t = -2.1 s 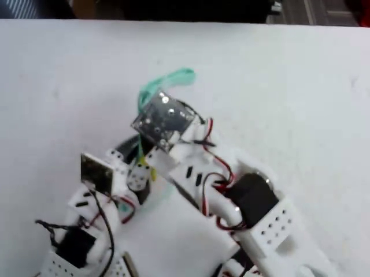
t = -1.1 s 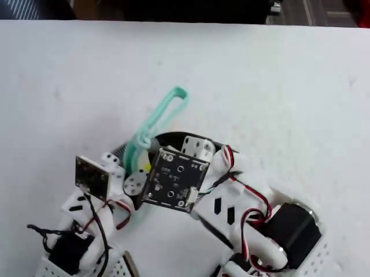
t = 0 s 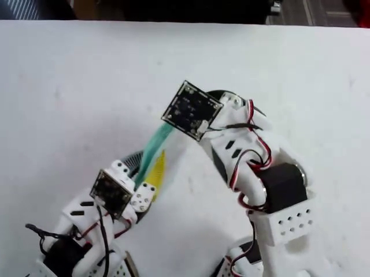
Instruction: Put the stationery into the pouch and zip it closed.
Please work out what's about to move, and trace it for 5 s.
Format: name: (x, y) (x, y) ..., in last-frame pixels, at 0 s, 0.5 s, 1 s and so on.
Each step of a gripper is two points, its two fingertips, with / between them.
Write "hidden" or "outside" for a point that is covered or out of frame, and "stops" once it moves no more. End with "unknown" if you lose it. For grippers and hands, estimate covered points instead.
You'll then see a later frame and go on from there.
clear zip pouch with teal trim: (163, 159) (167, 154) (171, 149) (172, 148) (172, 148) (172, 148) (171, 149) (167, 149) (151, 146) (147, 145) (157, 147)
left gripper: (160, 148)/(164, 150) (158, 152)/(163, 154) (158, 154)/(163, 156) (159, 154)/(163, 157) (158, 155)/(163, 158) (158, 155)/(163, 159) (159, 154)/(164, 160) (155, 151)/(164, 159) (130, 139)/(158, 146) (122, 135)/(158, 141) (139, 142)/(168, 149)
right gripper: (180, 106)/(183, 103) (200, 96)/(203, 92) (217, 89)/(220, 86) (227, 94)/(238, 89) (235, 108)/(265, 98) (227, 112)/(263, 102) (210, 111)/(241, 102) (196, 107)/(221, 100) (193, 97)/(214, 89) (190, 94)/(210, 86) (188, 104)/(209, 95)

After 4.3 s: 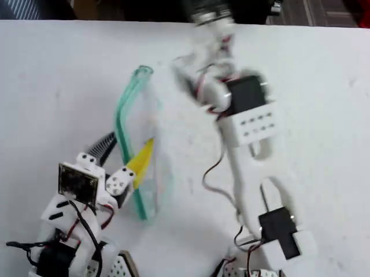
clear zip pouch with teal trim: (142, 144) (153, 146) (164, 148) (173, 150) (175, 153) (176, 154) (177, 154) (178, 151) (196, 127) (208, 113) (204, 122)
left gripper: (115, 132)/(154, 138) (132, 139)/(164, 146) (150, 146)/(174, 154) (164, 152)/(182, 161) (164, 152)/(179, 159) (164, 152)/(177, 158) (164, 152)/(177, 158) (147, 144)/(168, 156) (107, 132)/(137, 136) (76, 125)/(104, 120) (61, 126)/(76, 119)
right gripper: (191, 90)/(210, 83) (189, 100)/(209, 91) (187, 111)/(208, 100) (188, 120)/(210, 102) (204, 123)/(223, 83) (201, 131)/(210, 95) (191, 133)/(189, 110) (192, 130)/(190, 121) (207, 118)/(208, 114) (217, 108)/(220, 105) (217, 105)/(221, 102)

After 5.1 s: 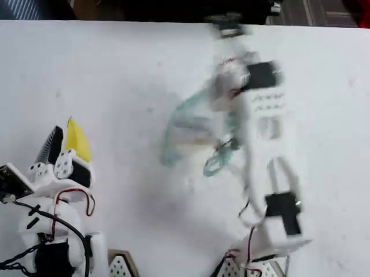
clear zip pouch with teal trim: (203, 123) (193, 138) (184, 150) (184, 150) (184, 150) (184, 150) (178, 152) (182, 156) (187, 158) stops
left gripper: (58, 126)/(71, 118) (63, 125)/(76, 118) (72, 123)/(82, 118) (90, 115)/(93, 115) (103, 115)/(107, 116) (113, 135)/(116, 136) (118, 141)/(121, 142) (122, 144)/(126, 145) (93, 123)/(96, 124) (29, 104)/(34, 106) (27, 175)/(30, 176)
right gripper: (217, 104)/(221, 102) (206, 117)/(211, 114) (202, 126)/(209, 123) (228, 121)/(237, 117) (261, 127)/(268, 125) (259, 143)/(264, 141) (247, 157)/(251, 157) (264, 155)/(268, 154) (276, 141)/(280, 139) (276, 130)/(281, 128) (296, 179)/(301, 178)

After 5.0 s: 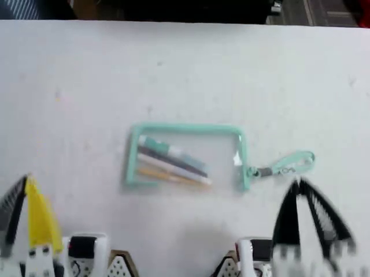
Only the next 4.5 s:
left gripper: (27, 175)/(30, 176) (51, 158)/(54, 159) (80, 157)/(83, 159) (109, 157)/(112, 158) (108, 178)/(111, 179) (108, 182)/(111, 184) stops
right gripper: (296, 179)/(301, 178) (268, 177)/(273, 175) (246, 164)/(251, 163) (224, 152)/(230, 151) (223, 184)/(228, 181) (223, 190)/(227, 188) stops

